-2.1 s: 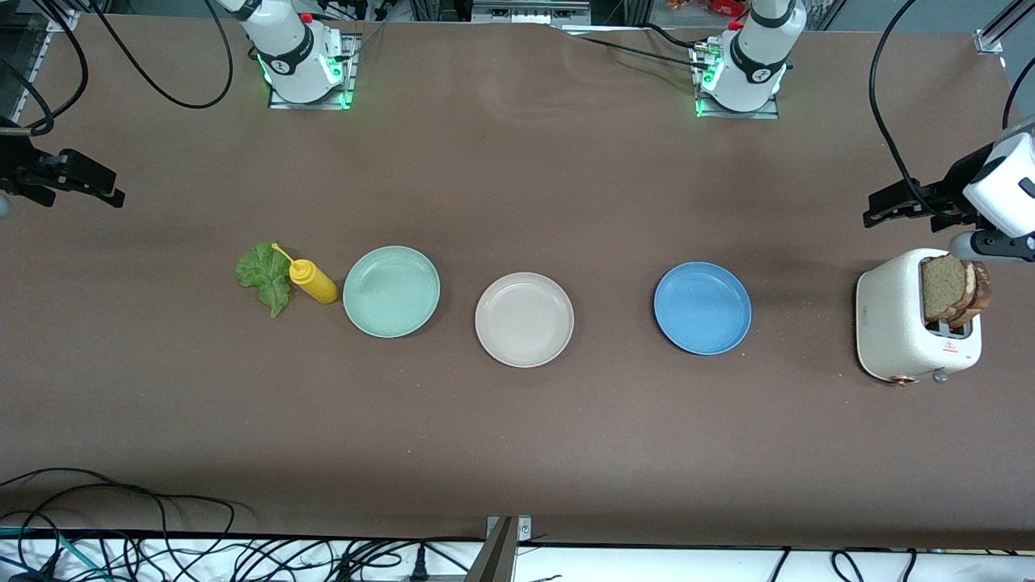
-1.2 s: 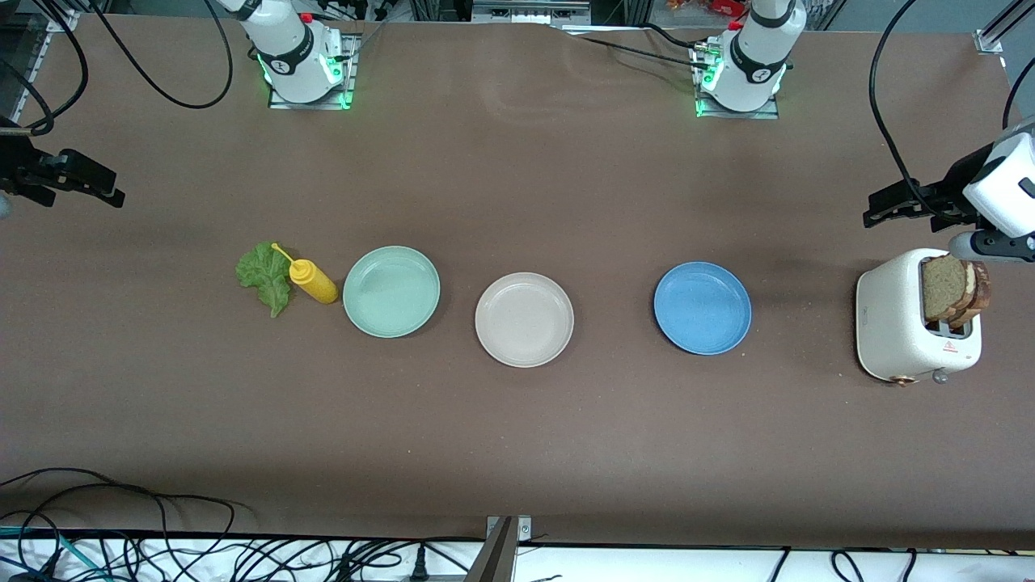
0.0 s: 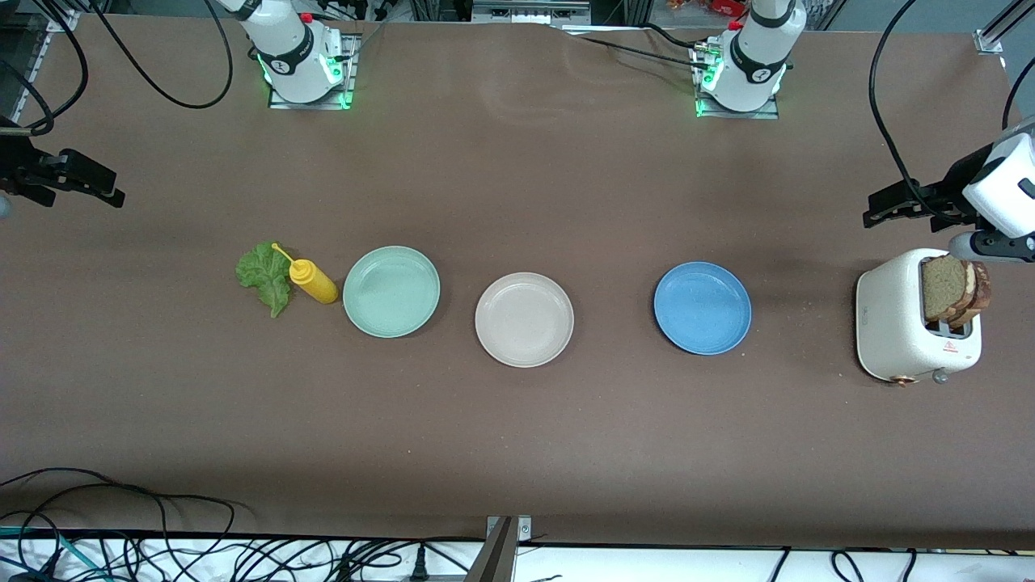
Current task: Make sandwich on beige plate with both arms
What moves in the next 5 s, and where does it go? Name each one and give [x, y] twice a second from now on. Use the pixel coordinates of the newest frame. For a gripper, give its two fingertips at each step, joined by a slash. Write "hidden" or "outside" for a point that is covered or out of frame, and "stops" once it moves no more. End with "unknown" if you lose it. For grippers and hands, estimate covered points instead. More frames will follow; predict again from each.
robot's left gripper: [867, 220]/[929, 225] [866, 221]/[928, 225] [866, 221]/[927, 226] [861, 226]/[922, 230] [868, 249]/[927, 249] [889, 255]/[948, 258] [934, 279]/[992, 289] [929, 283]/[984, 296] [920, 280]/[972, 292] [906, 282]/[957, 295] [902, 281]/[953, 294]

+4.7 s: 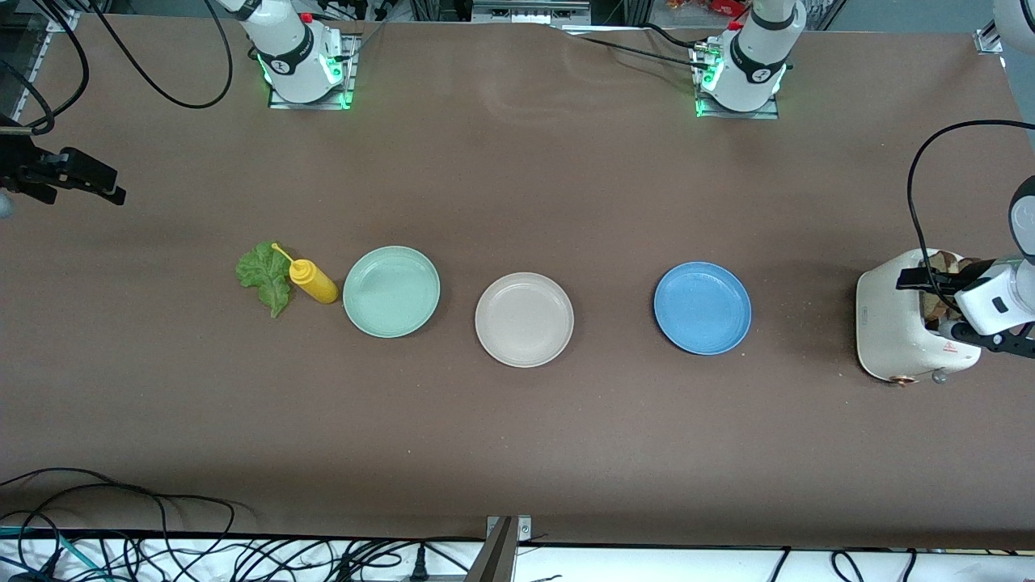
light brown bread slice: [946, 289] [946, 289] [946, 289] [948, 290] [949, 292] [945, 293] [901, 293] [821, 286] [682, 268] [597, 269] [551, 285]
robot's left gripper: [901, 283]/[952, 295] [904, 281]/[954, 292] [901, 274]/[950, 285] [926, 271]/[949, 276] [939, 274]/[946, 276] [967, 276]/[972, 278] [956, 271]/[962, 274] [845, 268]/[849, 271] [684, 253]/[688, 255] [607, 256]/[610, 257] [541, 280]/[544, 280]

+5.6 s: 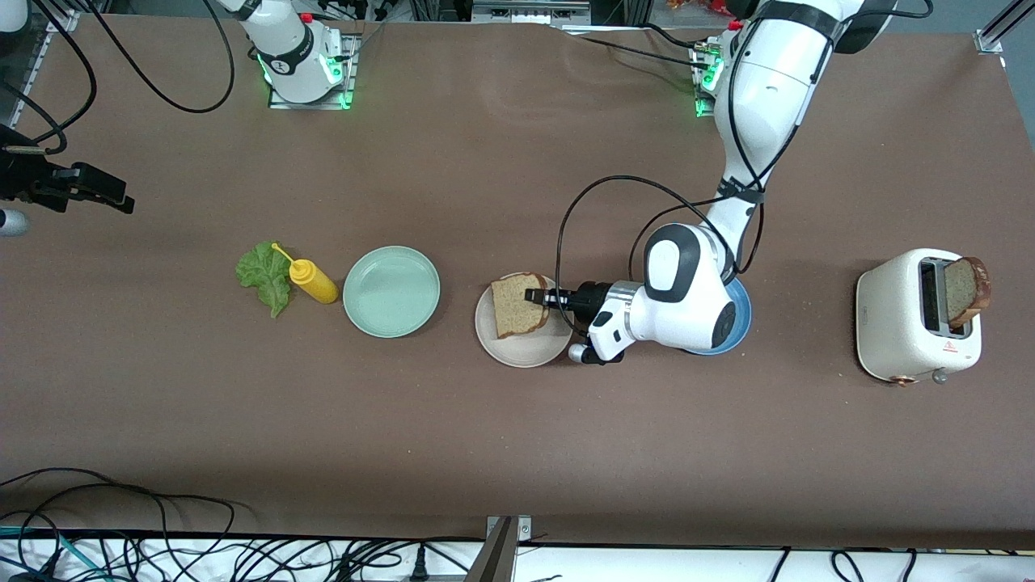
light brown bread slice: [519, 304] [517, 310] [521, 314] [529, 318] stops
green lettuce leaf: [265, 276] [265, 276] [265, 276] [265, 276] [265, 276] [265, 276] [265, 276] [266, 276] [265, 277] [258, 283] [235, 293]
robot's left gripper: [526, 293]/[529, 294] [522, 298]/[525, 299] [520, 301]/[539, 304] [550, 320]/[580, 323] [588, 322]/[622, 328] [652, 311]/[697, 321] [715, 308]/[763, 316] [761, 289]/[815, 297] [801, 262]/[859, 268] [838, 226]/[901, 231] [823, 222]/[885, 228]
robot's right gripper: [66, 206]/[128, 207] [66, 206]/[128, 207] [67, 205]/[129, 206] [72, 206]/[133, 207] [102, 225]/[157, 228] [166, 247]/[213, 249] [210, 267]/[252, 268] [237, 276]/[277, 275] [249, 277]/[271, 276] [256, 281]/[259, 281] [228, 289]/[230, 289]

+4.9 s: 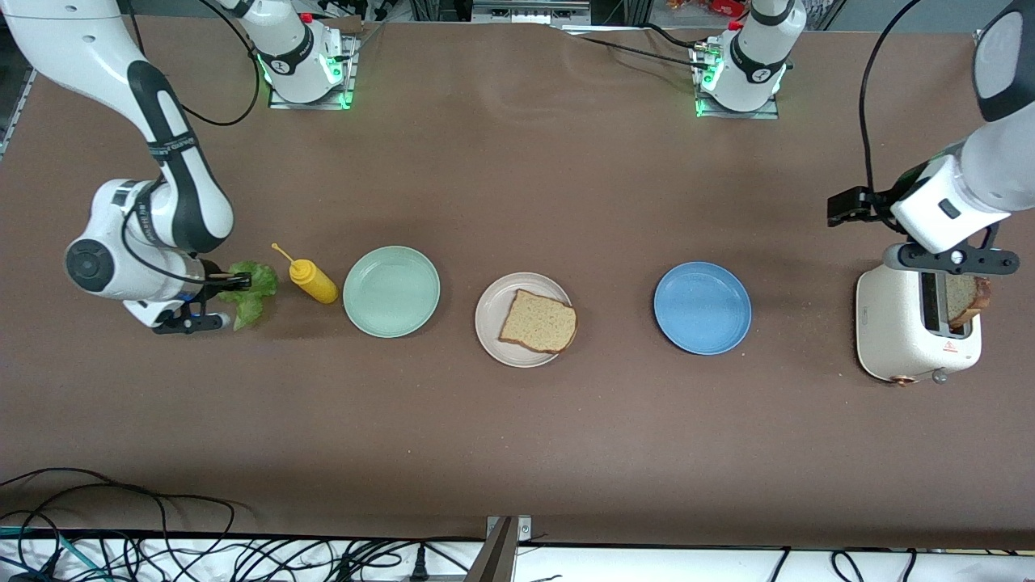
green lettuce leaf: [247, 291] [201, 297] [229, 284] [341, 274] [436, 301] [511, 316] [513, 334] [514, 352] stops
robot's left gripper: [831, 219]/[893, 225] [824, 228]/[885, 234] [832, 232]/[893, 237] [837, 235]/[898, 239] [838, 236]/[899, 239] [838, 236]/[898, 239] [837, 236]/[898, 240] [837, 236]/[898, 240] [846, 237]/[909, 240] [850, 241]/[912, 243] [872, 249]/[935, 250]
robot's right gripper: [239, 287]/[241, 286] [194, 289]/[197, 289] [219, 279]/[222, 279] [343, 271]/[347, 272] [439, 296]/[442, 298] [517, 310]/[518, 313] [524, 311]/[532, 330] [520, 300]/[537, 336] [479, 300]/[505, 334] [399, 297]/[439, 325] [323, 303]/[374, 320]

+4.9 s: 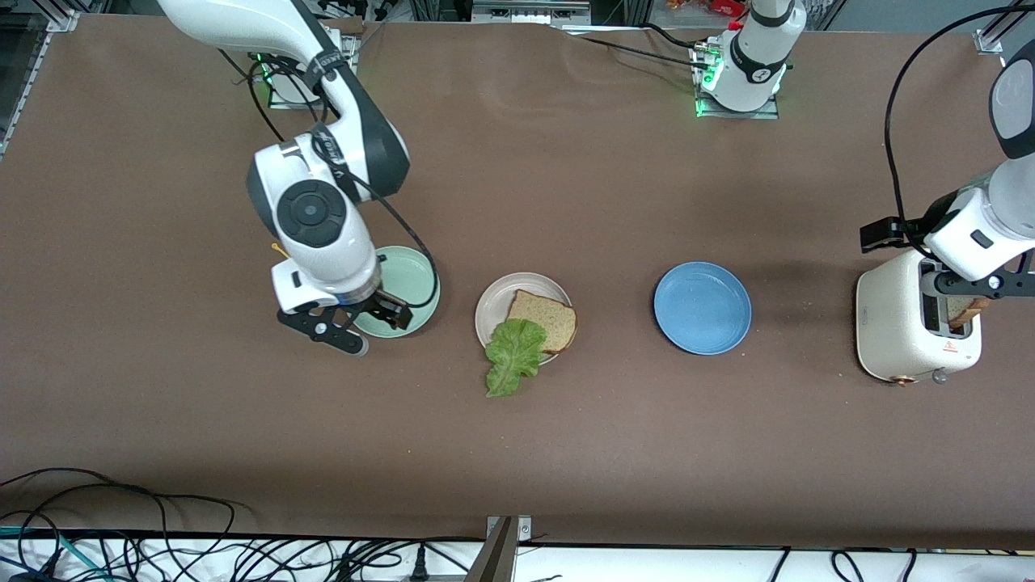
dark-crusted bread slice: [965, 291] [965, 291] [965, 291] [965, 291] [965, 291] [965, 291] [965, 291] [964, 291] [968, 295] [973, 299] [971, 319]
robot's left gripper: [865, 245]/[928, 247] [879, 255]/[942, 256] [889, 263]/[952, 266] [925, 272]/[987, 280] [956, 282]/[1016, 295] [953, 284]/[1009, 298] [952, 286]/[989, 295] [965, 289]/[973, 291] [981, 296]/[987, 298] [989, 303]/[995, 305] [990, 310]/[996, 312]
robot's right gripper: [346, 303]/[393, 324] [252, 293]/[308, 298] [183, 277]/[236, 266] [181, 282]/[222, 257] [210, 293]/[239, 260] [235, 308]/[255, 271] [271, 306]/[283, 264] [293, 307]/[301, 266] [301, 305]/[308, 265] [313, 302]/[319, 265] [321, 293]/[323, 284]

